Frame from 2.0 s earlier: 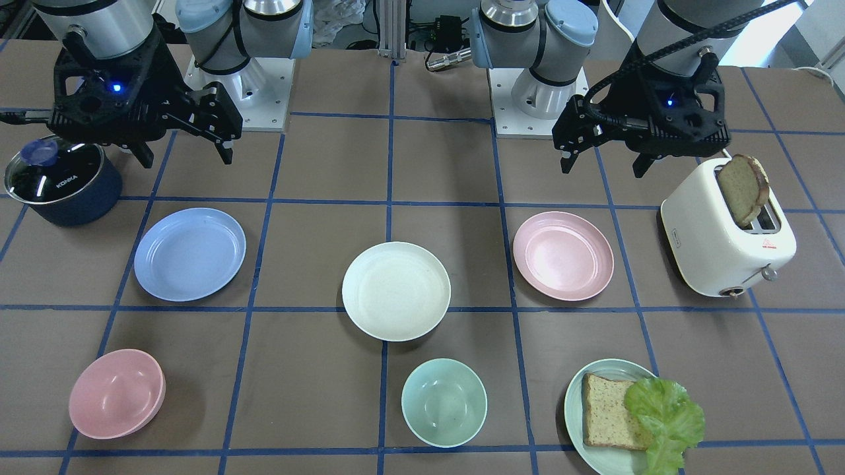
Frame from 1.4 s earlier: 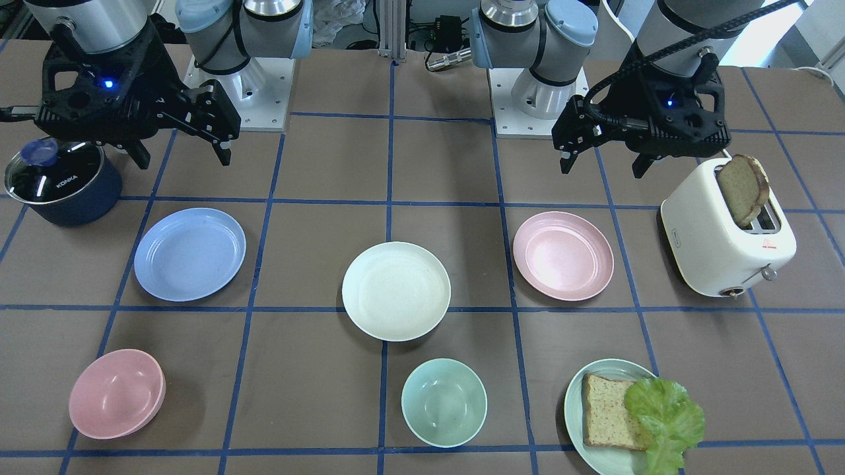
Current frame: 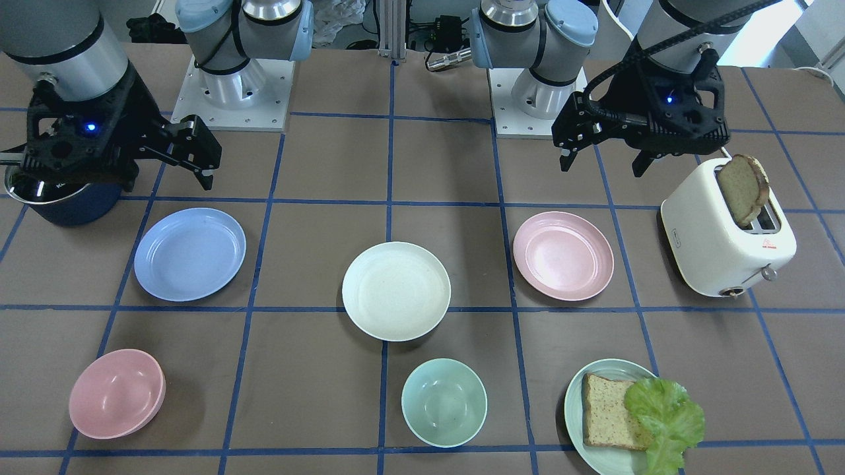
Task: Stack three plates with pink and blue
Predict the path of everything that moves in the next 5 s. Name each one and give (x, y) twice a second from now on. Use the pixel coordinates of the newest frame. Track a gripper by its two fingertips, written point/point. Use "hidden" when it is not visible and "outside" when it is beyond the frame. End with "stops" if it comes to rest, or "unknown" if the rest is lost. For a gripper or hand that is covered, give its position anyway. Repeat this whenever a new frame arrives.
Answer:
pink plate: (564, 255) (564, 255) (564, 255) (564, 255) (564, 255) (564, 256) (563, 259) (563, 262) (554, 264) (520, 268) (469, 273)
robot's left gripper: (633, 171)/(566, 166) (614, 185)/(553, 182) (579, 225)/(527, 223) (555, 244)/(510, 243) (548, 252)/(505, 251) (539, 255)/(500, 254) (523, 258)/(507, 257) (517, 259)/(514, 259) (507, 255)/(505, 255) (473, 266)/(470, 267) (402, 278)/(400, 278)
robot's right gripper: (204, 185)/(133, 186) (130, 191)/(58, 192) (75, 193)/(7, 197) (53, 201)/outside (73, 228)/(17, 228) (96, 237)/(46, 237) (115, 251)/(70, 249) (130, 252)/(88, 252) (139, 254)/(103, 255) (146, 260)/(110, 263) (150, 260)/(122, 264)

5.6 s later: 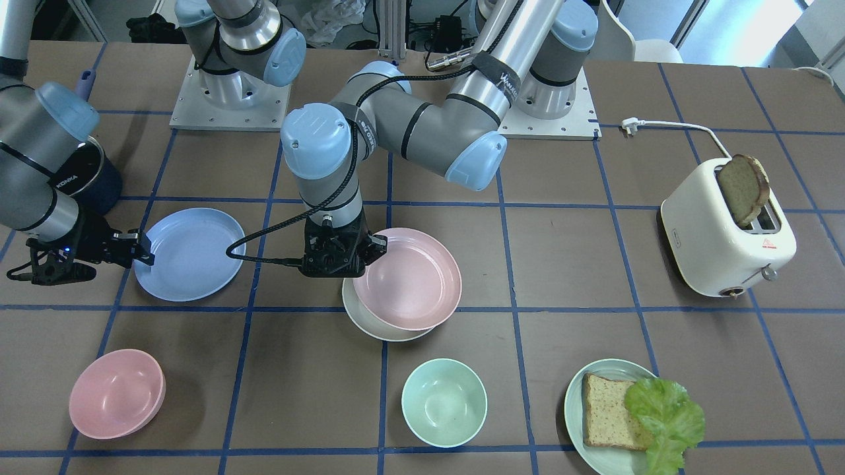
blue plate: (190, 253) (191, 253) (181, 254) (170, 254) (168, 256) (209, 263) (252, 270) (294, 278) (336, 287) (369, 297) (378, 295)
robot's left gripper: (355, 272)/(352, 272) (347, 268)/(344, 268) (361, 271)/(336, 270) (383, 266)/(330, 267) (466, 236)/(408, 243) (548, 187)/(484, 193) (582, 179)/(519, 184) (587, 177)/(525, 183) stops
robot's right gripper: (153, 261)/(132, 264) (150, 261)/(138, 263) (137, 260)/(135, 261) (118, 257)/(116, 257) (106, 255)/(104, 255) (150, 256)/(148, 255) (194, 254)/(192, 254) (241, 259)/(240, 258) (279, 265)/(278, 265) (320, 274)/(318, 273) (331, 275)/(330, 275)

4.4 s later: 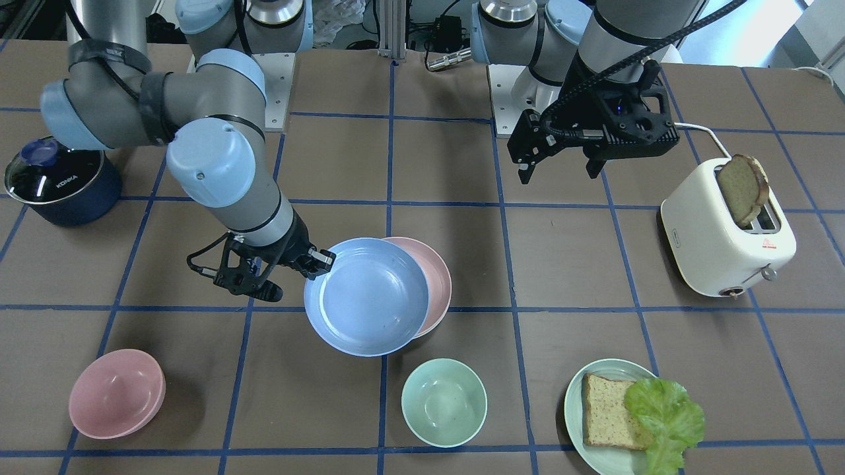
blue plate: (367, 297) (376, 296) (385, 294) (393, 293) stops
robot's right gripper: (311, 272)/(310, 272) (331, 275)/(329, 274) (335, 274)/(334, 273) (344, 270)/(343, 269) (348, 268)/(347, 268) (348, 270)/(347, 269) (350, 269)/(349, 268) (358, 273)/(336, 267) (353, 278)/(321, 271) (329, 279)/(290, 273) (282, 258)/(236, 255)

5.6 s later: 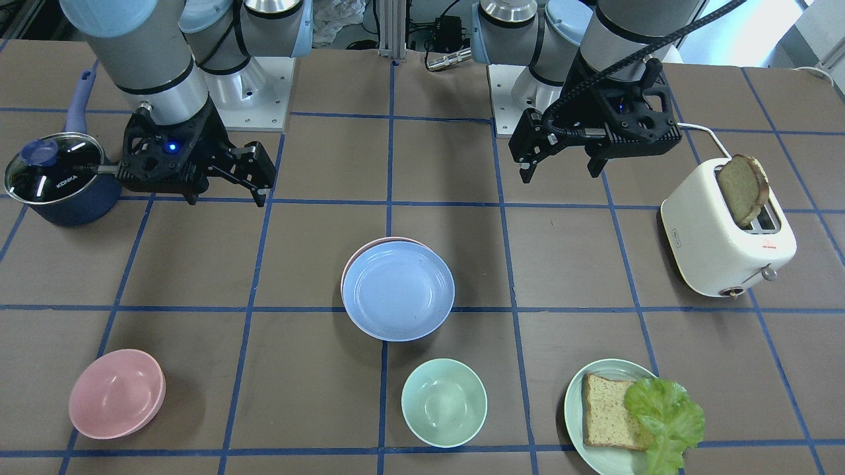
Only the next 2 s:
robot's right gripper: (260, 205)/(199, 203) (252, 153)/(186, 150) (251, 137)/(185, 135) stops

